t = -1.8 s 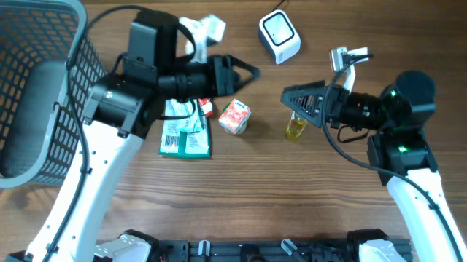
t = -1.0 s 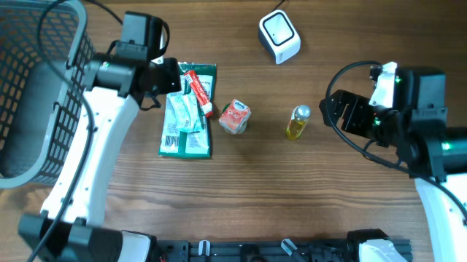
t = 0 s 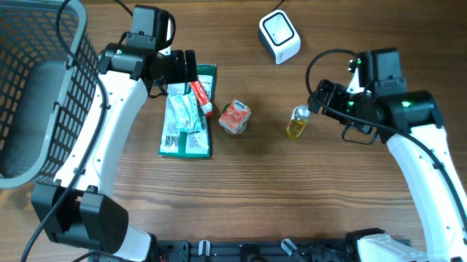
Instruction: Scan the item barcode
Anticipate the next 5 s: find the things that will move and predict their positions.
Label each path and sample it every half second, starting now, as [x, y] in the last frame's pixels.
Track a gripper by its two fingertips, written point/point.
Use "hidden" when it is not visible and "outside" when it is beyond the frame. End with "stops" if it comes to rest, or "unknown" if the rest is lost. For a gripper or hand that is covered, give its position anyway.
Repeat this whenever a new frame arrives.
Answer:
robot's right gripper: [310, 99]/[344, 114] [310, 90]/[347, 106] [289, 99]/[325, 111] [284, 100]/[320, 112] [285, 107]/[320, 119] [284, 104]/[319, 116] [285, 107]/[320, 119] [284, 114]/[317, 125] [286, 114]/[313, 123] [291, 119]/[307, 124] [289, 121]/[302, 124]

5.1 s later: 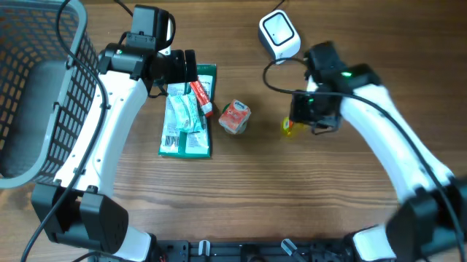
yellow liquid bottle with silver cap: [296, 121] [288, 111] [276, 120] [264, 127] [257, 134] [256, 135] [256, 135] [256, 135] [256, 135] [254, 135] [252, 136]
robot's right gripper: [292, 117]/[305, 120] [290, 109]/[301, 111] [278, 118]/[287, 119] [267, 125]/[270, 123] [268, 131]/[269, 129] [268, 131]/[269, 130] [268, 130]/[268, 129] [268, 130]/[268, 129] [268, 130]/[268, 129] [268, 130]/[269, 129] [259, 132]/[263, 132]

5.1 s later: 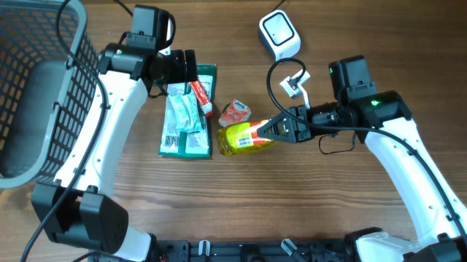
yellow liquid bottle with silver cap: [251, 136] [265, 131] [291, 91] [297, 35] [289, 22] hidden hidden [392, 101] [382, 116] stops
robot's right gripper: [259, 132]/[263, 132] [268, 129]/[276, 130] [304, 72]/[318, 74] [282, 29]/[297, 26] [276, 26]/[286, 21] [276, 31]/[286, 25] [378, 50]/[396, 53] [383, 101]/[396, 108] [370, 105]/[401, 120] [361, 63]/[396, 80] [245, 100]/[277, 108]

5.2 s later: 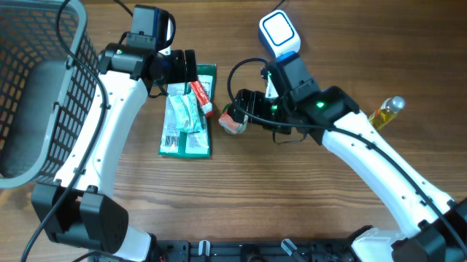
red and white tissue packet: [235, 116] [234, 116] [234, 117] [233, 117] [233, 117] [233, 118] [234, 119] [243, 119] [249, 128] [251, 135] [252, 137]
robot's right gripper: [230, 110]/[261, 119] [231, 113]/[263, 124] [238, 114]/[260, 121] [238, 116]/[257, 123] [242, 117]/[256, 123] [235, 117]/[247, 124] [241, 121]/[241, 121] [257, 110]/[257, 110] [260, 129]/[260, 129] [262, 136]/[262, 135] [263, 136]/[262, 136]

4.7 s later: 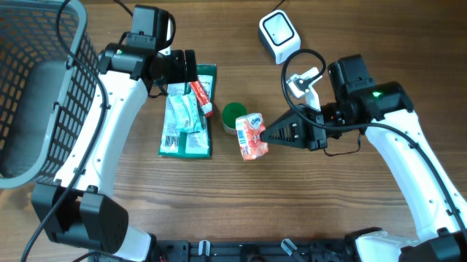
red and white tissue packet: [252, 136] [252, 137] [252, 137] [251, 137] [250, 137] [250, 139] [257, 137] [267, 133] [278, 134] [281, 135] [282, 136]
robot's right gripper: [262, 136]/[262, 136] [263, 136]/[262, 136] [263, 136]/[262, 136] [262, 137]/[262, 137] [262, 137]/[262, 137] [262, 138]/[262, 138] [263, 139]/[263, 139] [275, 133]/[275, 133] [287, 135]/[287, 135] [289, 139]/[290, 139] [286, 142]/[291, 143]

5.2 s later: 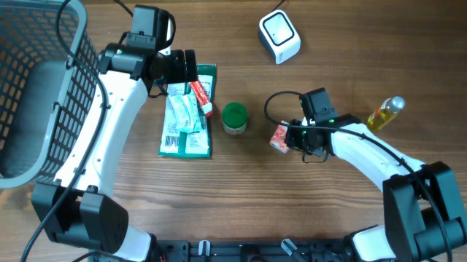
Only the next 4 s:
red and white tissue packet: [282, 137] [287, 141] [288, 142] [287, 140] [287, 140] [287, 139] [285, 138] [281, 127] [275, 135]
robot's right gripper: [288, 140]/[294, 142] [279, 136]/[301, 146] [280, 127]/[295, 134] [290, 134]/[306, 140] [291, 139]/[302, 143] [291, 138]/[300, 141] [290, 138]/[294, 140] [288, 126]/[288, 126] [284, 131]/[284, 131]

